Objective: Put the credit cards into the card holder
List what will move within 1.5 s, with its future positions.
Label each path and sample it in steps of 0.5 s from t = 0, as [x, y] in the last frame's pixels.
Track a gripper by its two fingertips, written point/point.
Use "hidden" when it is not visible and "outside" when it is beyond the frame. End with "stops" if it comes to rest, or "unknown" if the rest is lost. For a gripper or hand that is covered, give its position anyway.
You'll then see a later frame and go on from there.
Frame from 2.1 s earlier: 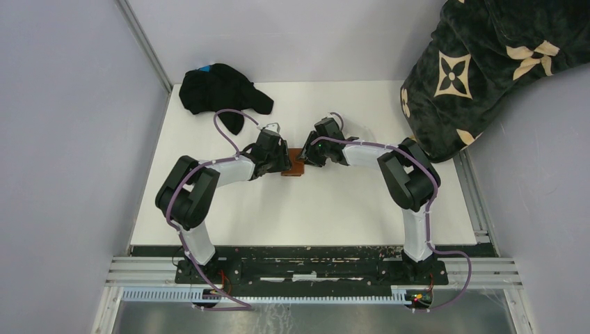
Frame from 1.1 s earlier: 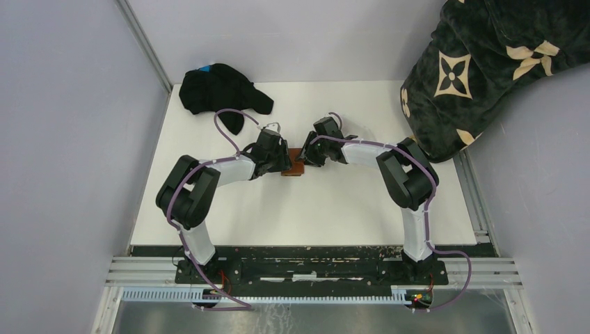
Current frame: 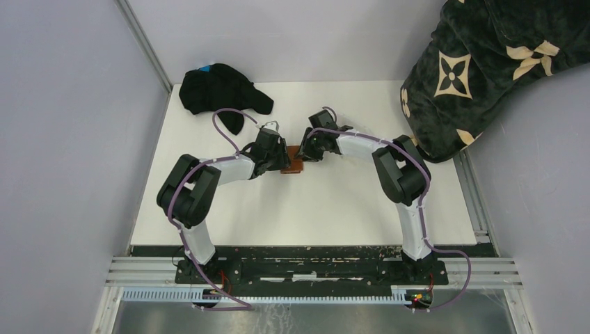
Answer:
robot's left gripper: [281, 165]/[290, 164] [276, 165]/[292, 163] [264, 154]/[283, 151] [240, 156]/[261, 152]
robot's right gripper: [296, 158]/[301, 160] [291, 157]/[300, 159] [297, 141]/[308, 141] [341, 147]/[362, 146]

